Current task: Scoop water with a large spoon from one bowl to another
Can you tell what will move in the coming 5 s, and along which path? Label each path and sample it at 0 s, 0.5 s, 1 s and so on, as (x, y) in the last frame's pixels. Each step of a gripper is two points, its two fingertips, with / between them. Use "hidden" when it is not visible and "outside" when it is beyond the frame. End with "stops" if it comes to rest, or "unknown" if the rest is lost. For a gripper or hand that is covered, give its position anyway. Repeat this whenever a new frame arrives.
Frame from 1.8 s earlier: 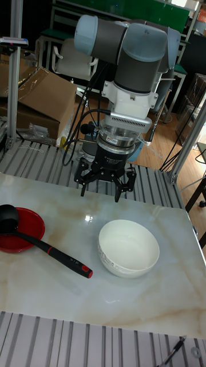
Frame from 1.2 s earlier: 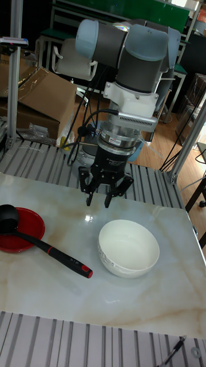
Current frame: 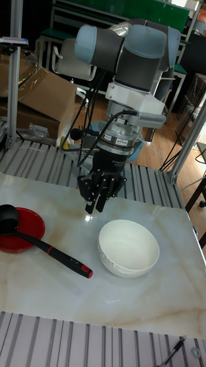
black two-finger gripper: (89, 213)/(100, 212) (87, 215)/(97, 212) (83, 225)/(94, 221) (80, 237)/(91, 232) (75, 248)/(87, 241) (70, 255)/(83, 246) (65, 258)/(80, 248) (61, 258)/(77, 246) (58, 258)/(75, 245) (57, 258)/(75, 246) (54, 258)/(73, 246)

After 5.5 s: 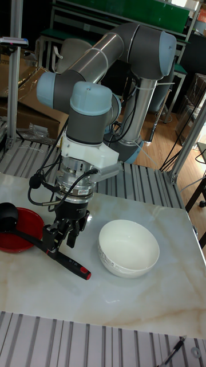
black ladle with red accents: (41, 242) (41, 242) (41, 242) (41, 242) (41, 242) (41, 242) (41, 242) (41, 243) (42, 243) (47, 244) (51, 244)
black two-finger gripper: (52, 259)/(71, 247) (52, 262)/(70, 250) (51, 265)/(69, 253) (52, 266)/(69, 255) (53, 269)/(70, 258) (54, 271)/(70, 261) (56, 271)/(69, 263) (58, 270)/(67, 265) (61, 270)/(70, 264) (67, 270)/(75, 263) (72, 269)/(80, 262)

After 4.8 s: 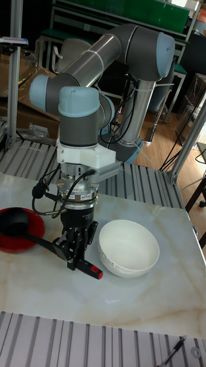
black ladle with red accents: (50, 244) (52, 244) (54, 242) (56, 241) (59, 239) (68, 238) (77, 236) (83, 236) (91, 237) (101, 237) (110, 237)
black two-finger gripper: (71, 269)/(79, 263) (73, 268)/(81, 261) (76, 266)/(84, 260) (79, 265)/(86, 259) (81, 264)/(89, 258) (90, 263)/(98, 257) (100, 263)/(107, 256) (105, 263)/(113, 257) (113, 264)/(120, 257) (122, 264)/(130, 257) (131, 264)/(139, 258)

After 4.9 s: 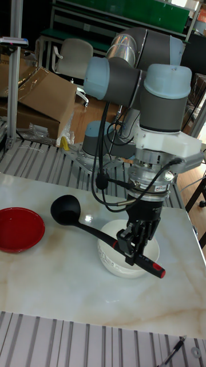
black ladle with red accents: (108, 237) (115, 237) (123, 237) (131, 236) (138, 236) (140, 236) (143, 237) (149, 241) (154, 244) (158, 246) (161, 247)
black two-finger gripper: (130, 264)/(137, 258) (137, 265)/(145, 258) (145, 265)/(152, 258) (154, 264)/(160, 257) (161, 264)/(167, 257) (163, 264)/(170, 257) (167, 265)/(173, 258) (172, 267)/(178, 260) (178, 270)/(184, 263) (182, 271)/(188, 264) (185, 272)/(191, 265)

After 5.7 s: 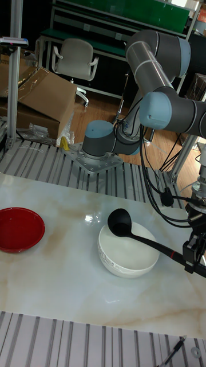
black ladle with red accents: (165, 248) (164, 251) (163, 254) (162, 258) (167, 260) (168, 260) (167, 260) (167, 261) (166, 260) (165, 260) (164, 260)
black two-finger gripper: (189, 272)/(195, 265) (188, 275)/(194, 268) (187, 279)/(193, 272) (186, 283)/(192, 275) (191, 284)/(196, 277) (192, 285)/(197, 277) (192, 284)/(197, 277) (192, 284)/(198, 277) (191, 284)/(197, 276) (187, 282)/(194, 273) (183, 279)/(191, 269)

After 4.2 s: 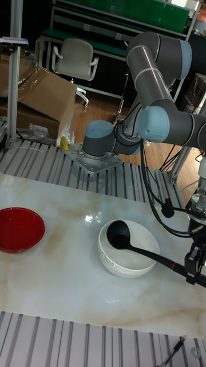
black two-finger gripper: (190, 283)/(197, 275) (186, 280)/(193, 271) (181, 277)/(189, 268) (175, 273)/(184, 263) (165, 266)/(174, 257) (156, 260)/(163, 252) (149, 254)/(152, 252) (142, 248)/(144, 246) (136, 241)/(139, 239) (133, 236)/(135, 234) (129, 231)/(132, 229)

